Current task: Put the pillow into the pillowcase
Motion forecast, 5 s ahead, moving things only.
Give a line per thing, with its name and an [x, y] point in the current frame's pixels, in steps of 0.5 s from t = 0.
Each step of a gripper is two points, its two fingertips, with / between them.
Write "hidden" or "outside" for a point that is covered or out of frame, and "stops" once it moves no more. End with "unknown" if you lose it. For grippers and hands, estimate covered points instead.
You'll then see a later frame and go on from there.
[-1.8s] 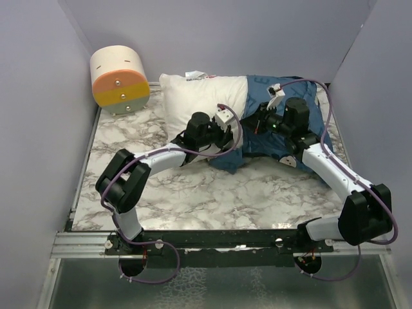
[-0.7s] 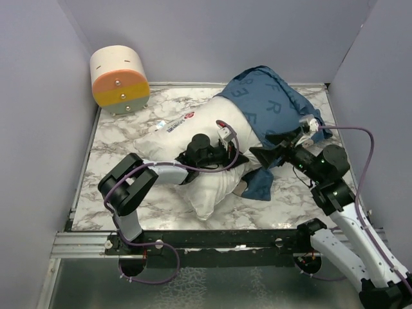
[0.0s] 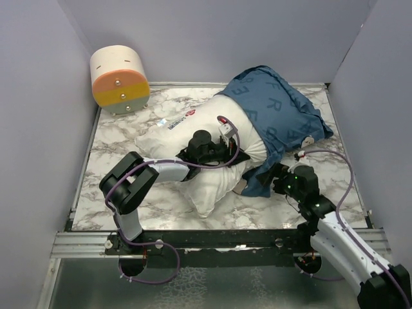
white pillow: [222, 136] [227, 132] [235, 134] [243, 135] [244, 135] [245, 134] [237, 128] [217, 121] [197, 119] [194, 120] [193, 122]
blue lettered pillowcase: [272, 116] [278, 113] [287, 121] [296, 129] [298, 131] [299, 134] [284, 111] [241, 83] [198, 78] stops
robot's left gripper: [249, 155]/[249, 156] [255, 149]/[255, 149] [264, 152]/[264, 152] [246, 152]/[253, 161] [190, 119]/[208, 129] [176, 139]/[193, 140] [200, 142]/[201, 142] [199, 147]/[199, 147] [187, 147]/[198, 148] [169, 140]/[185, 144] [202, 121]/[222, 132]
robot's right gripper: [258, 175]/[274, 180] [249, 171]/[249, 171] [240, 179]/[240, 178] [248, 173]/[255, 155] [241, 113]/[260, 108] [260, 111]/[274, 109] [253, 105]/[254, 105] [197, 111]/[197, 110] [220, 129]/[235, 117] [241, 136]/[256, 135] [231, 129]/[244, 129]

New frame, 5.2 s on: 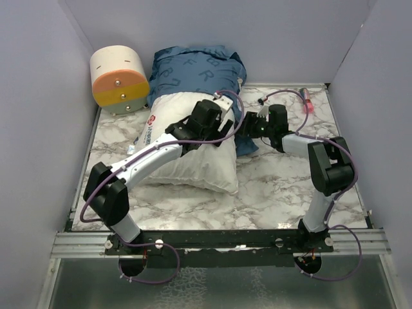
white pillow: [192, 122] [195, 119] [209, 120] [206, 126] [207, 128] [211, 133] [214, 139] [219, 143] [224, 142] [226, 140] [228, 134]
blue lettered pillowcase: [198, 79] [209, 82] [230, 86] [230, 87] [228, 86] [223, 89] [218, 92] [215, 95] [219, 93] stops
robot's left gripper: [200, 122]/[219, 134] [201, 119]/[201, 120] [217, 123]/[222, 125] [166, 104]/[187, 111] [156, 129]/[165, 128] [198, 156]/[204, 158] [204, 162]/[216, 167] [176, 149]/[196, 155] [213, 149]/[223, 153] [206, 144]/[219, 152] [164, 145]/[182, 145]
robot's right gripper: [233, 130]/[241, 130] [241, 139]/[242, 139] [243, 156]/[248, 156] [245, 154]/[255, 143] [215, 174]/[224, 165] [235, 161]/[248, 151] [234, 165]/[247, 153] [226, 173]/[235, 156] [221, 164]/[229, 142] [219, 173]/[230, 158] [243, 150]/[246, 149]

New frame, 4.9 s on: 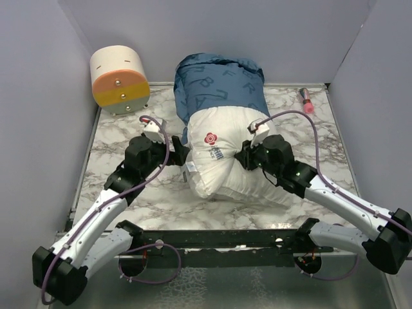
white pillow: [227, 134] [230, 133] [233, 132] [239, 133] [245, 137] [251, 138] [243, 147] [235, 155] stops
blue lettered pillowcase: [220, 91] [220, 90] [220, 89] [219, 90] [218, 94] [216, 102] [209, 110] [203, 115] stops
robot's left gripper: [170, 145]/[189, 148] [178, 146]/[189, 144] [189, 145]/[199, 142] [204, 146]/[204, 146] [210, 154]/[210, 154] [210, 162]/[210, 162] [207, 177]/[208, 177] [203, 182]/[208, 183] [197, 136]/[209, 141] [218, 114]/[232, 124] [224, 114]/[236, 126]
robot's right gripper: [237, 154]/[241, 152] [254, 146]/[260, 145] [248, 150]/[259, 145] [229, 154]/[241, 137] [204, 136]/[222, 122] [227, 122]/[227, 122] [204, 139]/[213, 131] [230, 153]/[241, 131] [242, 150]/[261, 140] [255, 145]/[275, 140] [261, 140]/[280, 138]

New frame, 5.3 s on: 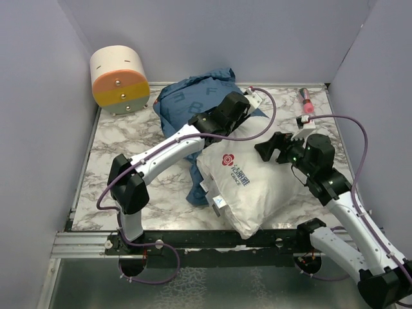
white pillow: [233, 156] [233, 153] [232, 156] [231, 160] [236, 169] [236, 171] [239, 164] [256, 143] [248, 161] stops
blue lettered pillowcase: [202, 116] [201, 116] [197, 119] [193, 123] [192, 129] [191, 130] [192, 129] [202, 122] [198, 122] [195, 123] [192, 124]
robot's left gripper: [221, 112]/[228, 119] [235, 114]/[235, 115] [239, 119]/[239, 119] [235, 138]/[235, 138] [229, 151]/[229, 151] [224, 153]/[224, 153] [231, 138]/[231, 138] [233, 129]/[234, 129] [220, 167]/[223, 169] [211, 132]/[225, 140] [217, 142]/[227, 148]
robot's right gripper: [257, 144]/[276, 143] [253, 140]/[256, 139] [246, 123]/[246, 123] [243, 141]/[245, 139] [254, 149]/[269, 134] [254, 143]/[271, 137] [250, 141]/[250, 141] [261, 98]/[262, 97] [237, 155]/[237, 155] stops

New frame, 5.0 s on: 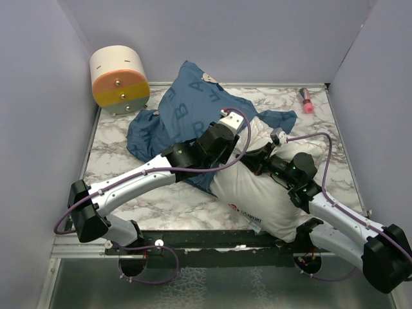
white pillow: [248, 162] [244, 162] [242, 160] [244, 156] [245, 155] [245, 154] [245, 154] [243, 151] [237, 145] [233, 142] [232, 142]
blue lettered pillowcase: [192, 124] [185, 128] [179, 132] [180, 133] [180, 133] [180, 133] [180, 132] [178, 133] [173, 139] [169, 142] [167, 142]
robot's left gripper: [217, 142]/[227, 148] [226, 147]/[226, 147] [233, 153]/[233, 153] [227, 144]/[227, 144] [218, 137]/[228, 143] [202, 178]/[211, 183] [203, 175]/[214, 179] [212, 174]/[212, 174] [223, 172]/[223, 172] [215, 154]/[224, 157] [204, 167]/[212, 170]
robot's right gripper: [236, 156]/[237, 156] [235, 154]/[236, 153] [226, 143]/[227, 143] [240, 164]/[249, 147] [238, 172]/[247, 160] [238, 172]/[247, 159] [236, 171]/[245, 158] [235, 167]/[245, 154] [235, 150]/[236, 149] [226, 143]/[237, 135] [239, 170]/[249, 159]

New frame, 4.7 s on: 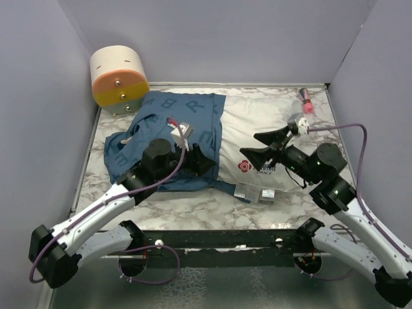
white pillow: [232, 142] [232, 142] [232, 142] [232, 142] [232, 142] [232, 142] [233, 137] [233, 136] [224, 134] stops
blue lettered pillowcase: [167, 142] [167, 142] [167, 142] [167, 142] [167, 142] [167, 142] [173, 133] [175, 130] [173, 127] [186, 128] [202, 131]
robot's left gripper: [209, 159]/[217, 163] [211, 153]/[220, 157] [214, 206]/[224, 211] [213, 188]/[226, 189] [222, 186]/[231, 185] [224, 188]/[224, 188] [226, 175]/[226, 175] [228, 168]/[228, 168] [233, 154]/[234, 154] [257, 126]/[257, 126] [275, 101]/[275, 101]
robot's right gripper: [240, 147]/[253, 135] [243, 166]/[254, 156] [241, 175]/[251, 164] [242, 176]/[251, 165] [242, 176]/[252, 165] [242, 175]/[251, 164] [242, 150]/[258, 134] [239, 146]/[259, 134] [238, 139]/[238, 139] [245, 110]/[246, 110] [262, 100]/[263, 100]

